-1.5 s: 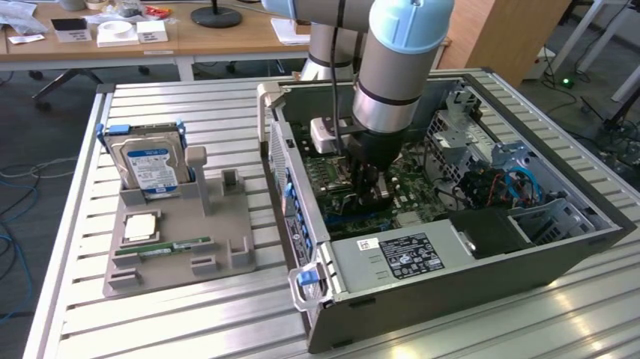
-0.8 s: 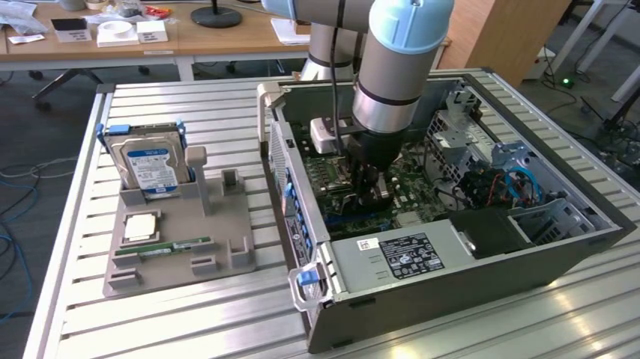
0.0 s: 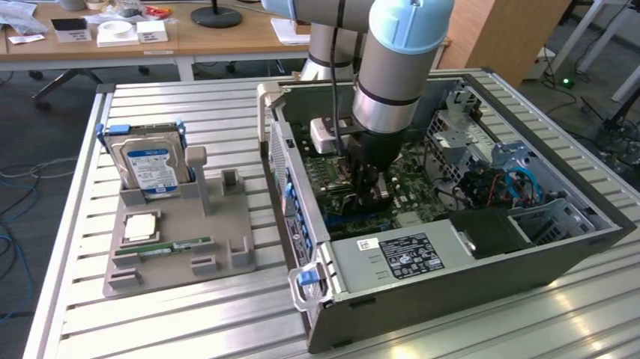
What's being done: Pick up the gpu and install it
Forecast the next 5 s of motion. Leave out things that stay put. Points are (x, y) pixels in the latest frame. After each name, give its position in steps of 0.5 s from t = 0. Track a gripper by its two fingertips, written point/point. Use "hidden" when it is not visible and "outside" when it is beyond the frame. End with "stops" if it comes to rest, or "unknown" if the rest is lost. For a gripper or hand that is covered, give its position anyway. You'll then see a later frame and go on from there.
gripper: (352, 198)/(355, 205) (352, 198)/(355, 205) (351, 194)/(357, 208) (350, 189)/(359, 212) (350, 186)/(360, 211) (351, 180)/(362, 205) (353, 173)/(365, 198) (355, 165)/(367, 191) (357, 159)/(369, 185) stops

